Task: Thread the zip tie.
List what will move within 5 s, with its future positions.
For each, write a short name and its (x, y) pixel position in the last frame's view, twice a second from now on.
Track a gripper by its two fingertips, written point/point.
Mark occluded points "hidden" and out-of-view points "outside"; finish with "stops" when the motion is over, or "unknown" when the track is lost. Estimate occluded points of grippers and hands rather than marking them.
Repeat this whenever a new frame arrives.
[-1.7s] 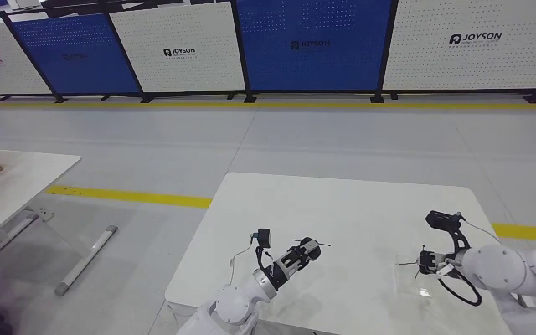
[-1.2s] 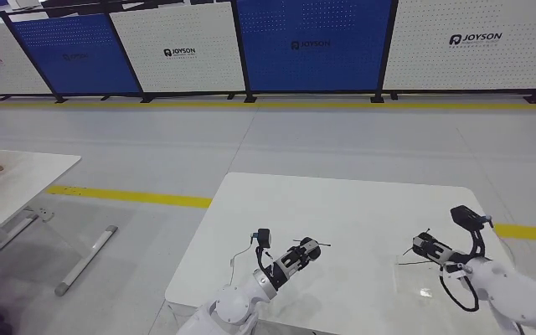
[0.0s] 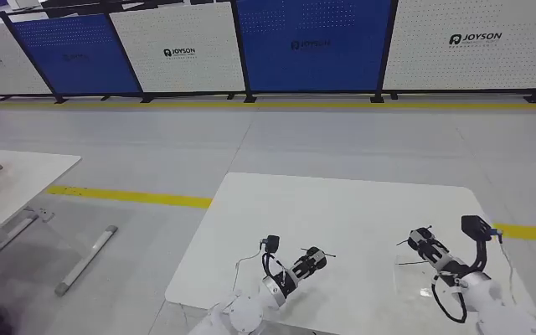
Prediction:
black zip tie: (415, 235) (413, 236) (415, 241) (413, 252) (413, 252) (409, 265) (404, 266) (398, 267) (398, 267) (396, 267) (384, 263)
robot's left gripper: (324, 250)/(325, 250) (324, 250)/(325, 250) (324, 250)/(325, 250) (324, 250)/(325, 250) (330, 244)/(330, 244) (330, 244)/(330, 244) (328, 241)/(329, 241) (329, 242)/(330, 242) (329, 242)/(330, 242) (333, 257)/(334, 257) (333, 257)/(334, 257)
robot's right gripper: (410, 232)/(411, 232) (409, 233)/(409, 233) (412, 238)/(412, 238) (410, 246)/(410, 246) (410, 245)/(410, 245) (404, 260)/(404, 260) (401, 260)/(401, 260) (395, 261)/(395, 261) (395, 261)/(395, 261) (395, 261)/(395, 261) (374, 255)/(374, 255)

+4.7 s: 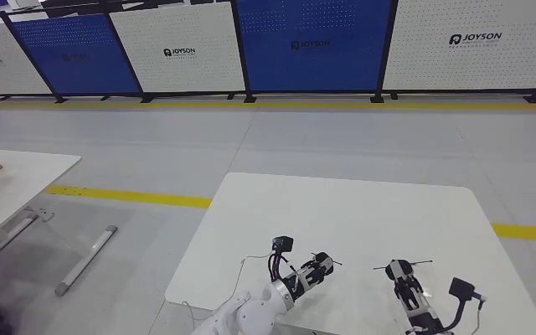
black zip tie: (395, 266) (377, 260) (375, 258) (375, 258) (375, 258) (375, 258) (371, 258) (367, 257) stops
robot's right gripper: (392, 259)/(392, 260) (371, 252)/(371, 252) (372, 252)/(372, 252) (373, 251)/(373, 252) (373, 251)/(373, 252) (373, 251)/(373, 252) (363, 252)/(363, 252) stops

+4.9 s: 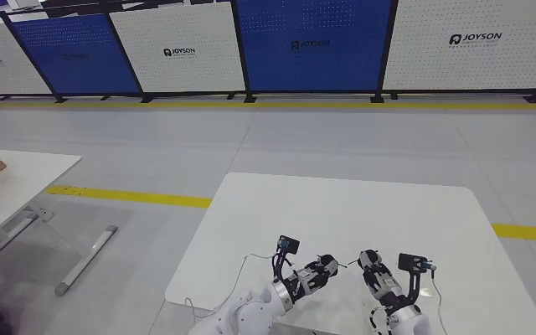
black zip tie: (363, 258) (370, 261) (378, 264) (386, 267) (385, 268) (382, 271) (378, 270) (372, 268) (367, 267) (366, 266) (370, 269)
robot's right gripper: (361, 252)/(361, 252) (367, 251)/(367, 251) (368, 251)/(368, 251) (385, 260)/(385, 261) (384, 261)/(384, 261) (388, 266)/(388, 266) (374, 267)/(374, 267) (369, 261)/(369, 261) (367, 260)/(367, 260) (364, 260)/(364, 260) (368, 263)/(368, 263)

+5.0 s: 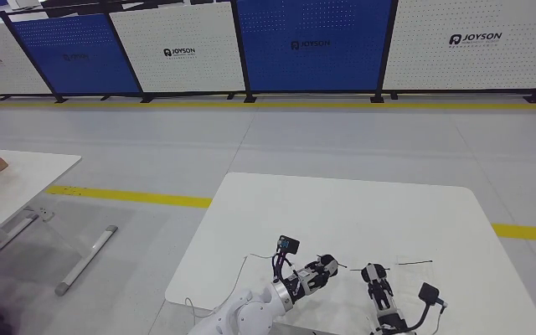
black zip tie: (370, 269) (364, 265) (366, 267) (367, 267) (366, 265) stops
robot's right gripper: (368, 263)/(368, 263) (363, 259)/(363, 259) (366, 261)/(366, 261) (366, 262)/(367, 262) (364, 259)/(364, 260) (362, 259)/(362, 259) (361, 259)/(361, 259) (360, 259)/(360, 259) (357, 257)/(358, 257) (360, 254)/(361, 254) (362, 254)/(363, 254)

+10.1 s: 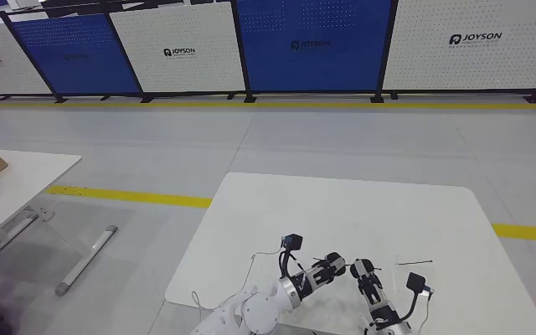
robot's left gripper: (346, 258)/(346, 258) (346, 257)/(346, 257) (343, 257)/(348, 258) (341, 257)/(348, 258) (346, 259)/(347, 259) (344, 258)/(345, 258) (342, 254)/(342, 254) (345, 256)/(345, 256) (344, 256)/(344, 256) (340, 249)/(340, 249) (340, 249)/(340, 249)
robot's right gripper: (355, 259)/(356, 259) (357, 258)/(357, 259) (357, 258)/(357, 258) (359, 257)/(359, 257) (357, 258)/(357, 258) (356, 257)/(361, 261) (358, 258)/(365, 265) (361, 259)/(361, 259) (360, 257)/(362, 259) (366, 263)/(375, 272) (365, 264)/(374, 273)

